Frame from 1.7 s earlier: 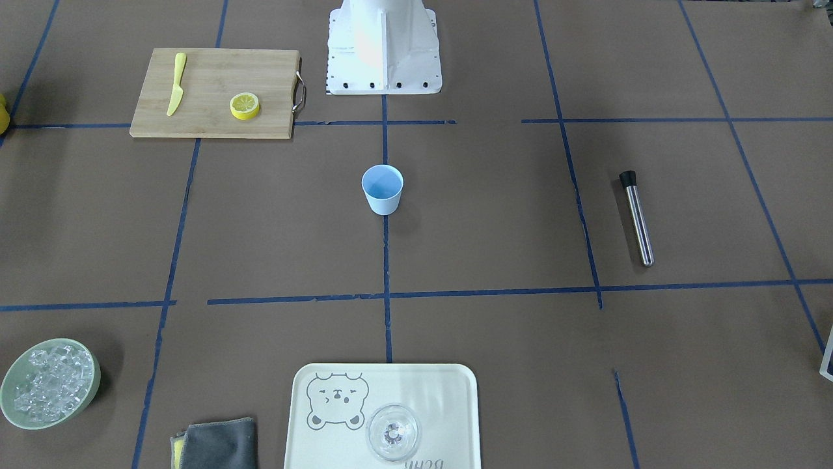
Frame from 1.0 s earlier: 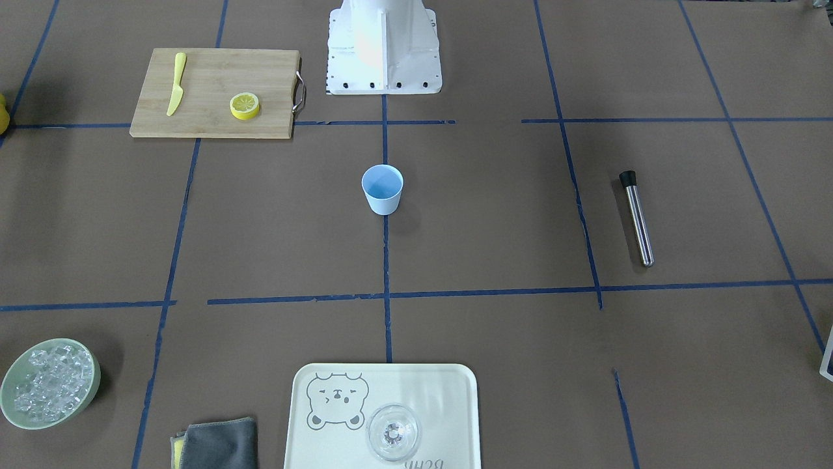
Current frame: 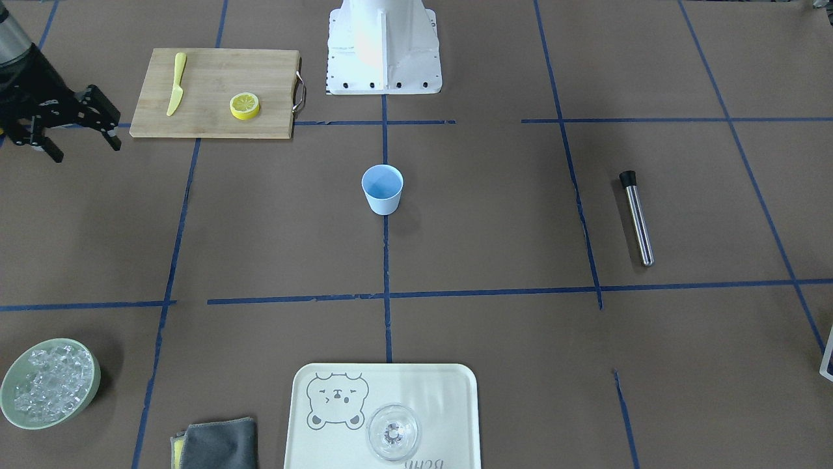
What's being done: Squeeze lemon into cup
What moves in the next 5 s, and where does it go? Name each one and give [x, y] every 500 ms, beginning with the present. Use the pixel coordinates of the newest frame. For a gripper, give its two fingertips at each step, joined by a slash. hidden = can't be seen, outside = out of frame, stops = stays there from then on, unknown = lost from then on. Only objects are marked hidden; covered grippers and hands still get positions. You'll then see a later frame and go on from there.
robot's right gripper: [115, 149]/[61, 160] [200, 130]/[153, 134] [239, 108]/[196, 113] [255, 103]/[213, 108] [262, 110]/[222, 114] [264, 106]/[225, 110] [261, 105]/[224, 109] [259, 106]/[227, 110] [258, 107]/[230, 110] stops

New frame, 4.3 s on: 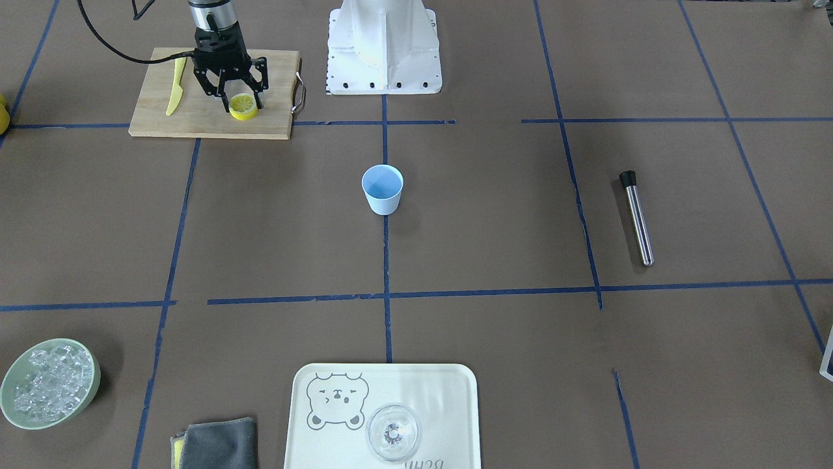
lemon slice: [242, 106] [244, 105] [246, 104] [245, 105] [244, 106] [252, 112] [275, 121] [333, 133] [357, 151] [372, 169] [382, 184]
robot's right gripper: [258, 107]/[230, 111] [259, 105]/[232, 109] [260, 102]/[237, 105] [258, 102]/[235, 105] [256, 103]/[233, 106] [255, 109]/[232, 112] [286, 118]/[262, 120] [347, 129]/[321, 129] [384, 153]/[361, 152] [394, 176]/[371, 175] [394, 179]/[372, 178]

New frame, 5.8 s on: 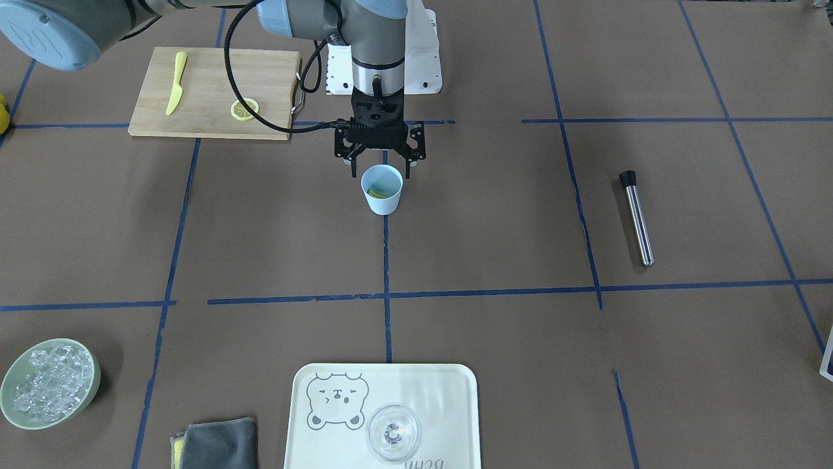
robot's left gripper: outside outside outside [808, 234]/[748, 211] [747, 237]/[695, 223] [700, 240]/[661, 233] [676, 243]/[641, 237] [658, 246]/[623, 238] [661, 247]/[629, 239] [656, 245]/[633, 242] [659, 246]/[635, 244]
robot's right gripper: [405, 176]/[356, 175] [333, 214]/[277, 220] [119, 258]/[47, 279] outside outside outside stops

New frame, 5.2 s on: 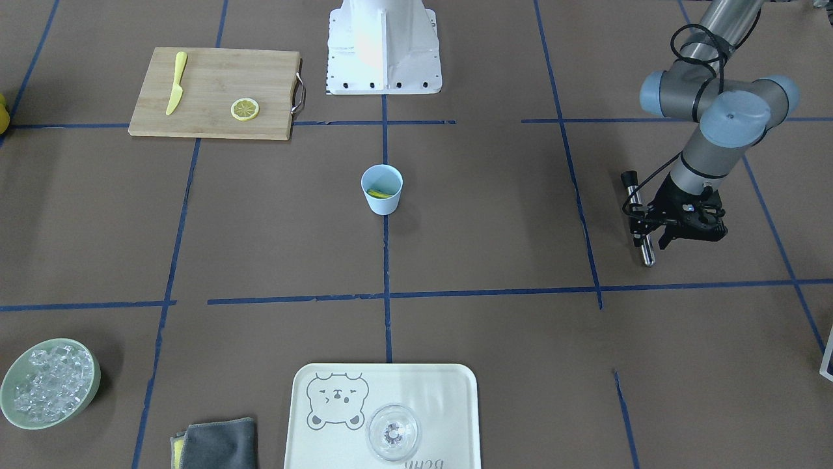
steel muddler with black tip: [639, 218] [639, 218] [639, 218] [639, 218] [636, 217] [633, 216] [630, 215] [569, 197] [503, 177] [439, 157] [383, 140]
robot's left gripper: [660, 247]/[636, 244] [659, 247]/[636, 244] [658, 247]/[635, 244] [658, 247]/[635, 244] [657, 247]/[636, 245] [653, 247]/[638, 245] [640, 245]/[626, 242] [575, 239]/[560, 229] [523, 208]/[507, 194] [431, 158]/[421, 143] [381, 141]/[371, 127]

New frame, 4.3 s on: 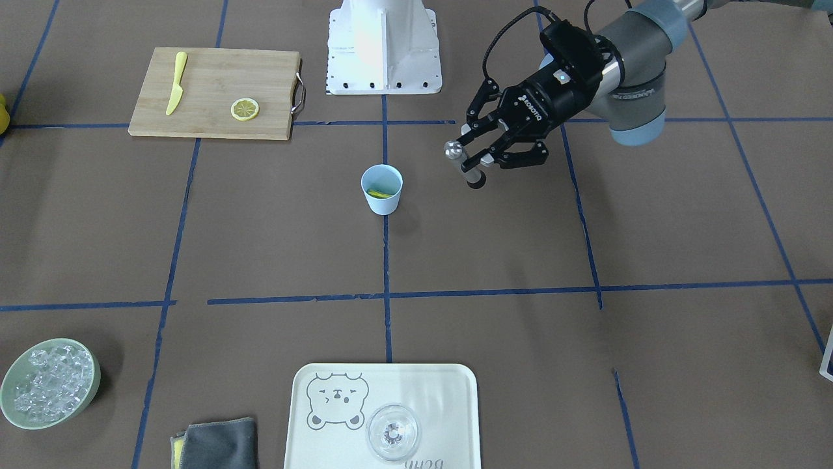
steel muddler with black tip: [466, 165] [406, 147] [382, 150] [380, 167] [381, 182] [396, 186] [411, 190] [435, 197] [542, 223] [596, 225] [645, 228]
robot's left gripper: [465, 171]/[453, 156] [395, 146]/[385, 131] [372, 145]/[361, 131] [374, 170]/[363, 158] [377, 183]/[366, 171] [368, 159]/[357, 146] [373, 148]/[361, 135] [429, 206]/[415, 194] [538, 244]/[522, 237] [637, 255]/[620, 253] [668, 252]/[652, 255]

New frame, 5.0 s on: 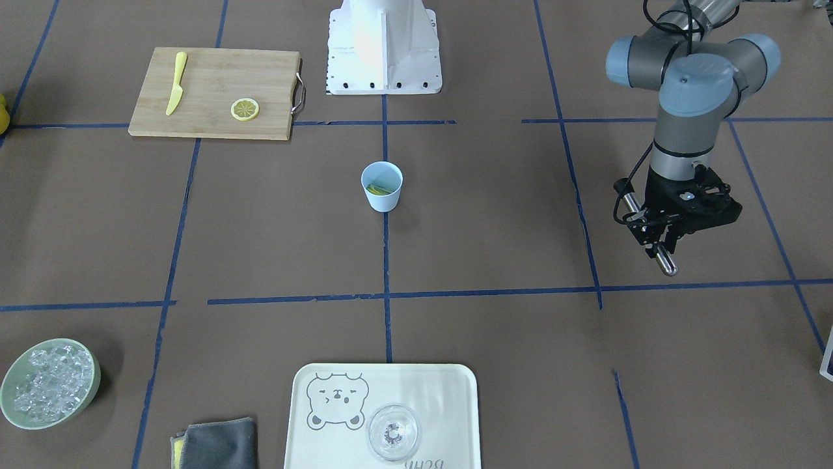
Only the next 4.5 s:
steel muddler with black tip: [646, 228] [644, 228] [630, 222] [619, 218] stops
robot's left gripper: [667, 252]/[652, 255] [657, 251]/[643, 254] [634, 243]/[620, 245] [633, 242]/[619, 244] [639, 240]/[609, 243] [646, 227]/[597, 227] [796, 222]/[735, 212] outside outside outside

